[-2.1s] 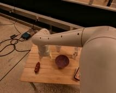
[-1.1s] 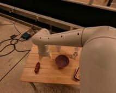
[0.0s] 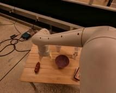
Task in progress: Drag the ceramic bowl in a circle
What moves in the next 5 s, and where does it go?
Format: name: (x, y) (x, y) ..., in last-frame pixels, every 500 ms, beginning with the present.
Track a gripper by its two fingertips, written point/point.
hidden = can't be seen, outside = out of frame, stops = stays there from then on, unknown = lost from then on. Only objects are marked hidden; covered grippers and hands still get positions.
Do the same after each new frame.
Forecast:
purple ceramic bowl: (62, 62) (62, 62) (62, 62) (62, 62) (62, 62) (62, 62) (63, 62) (64, 62) (62, 58) (57, 57) (52, 60)
robot's right gripper: (41, 61)/(52, 60) (41, 61)/(52, 60) (47, 60)/(57, 60) (51, 61)/(61, 61) (52, 62)/(61, 62) (52, 63)/(60, 63) (56, 64)/(57, 64) (58, 62)/(58, 62) (56, 59)/(56, 59) (50, 57)/(51, 57) (44, 62)/(45, 62)

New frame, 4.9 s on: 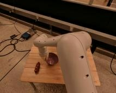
purple ceramic bowl: (52, 59) (52, 66) (58, 72) (62, 68) (64, 63) (60, 61) (53, 62) (53, 69) (61, 74) (67, 70) (64, 67)
robot's right gripper: (45, 61)/(46, 61) (44, 68)/(45, 68) (51, 73)/(52, 73) (59, 70)/(59, 70) (60, 63)/(61, 63) (53, 59)/(53, 59) (45, 62)/(46, 62) (45, 71)/(46, 71) (53, 75)/(54, 75) (59, 70)/(60, 70) (56, 63)/(57, 63)

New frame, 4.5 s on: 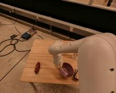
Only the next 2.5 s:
purple ceramic bowl: (67, 70) (64, 67) (61, 64) (59, 62) (59, 63) (58, 63)
robot's right gripper: (59, 70)/(60, 70) (56, 63)/(57, 63) (51, 64)/(58, 62) (48, 65)/(59, 62) (48, 65)/(59, 62) (45, 61)/(57, 60)

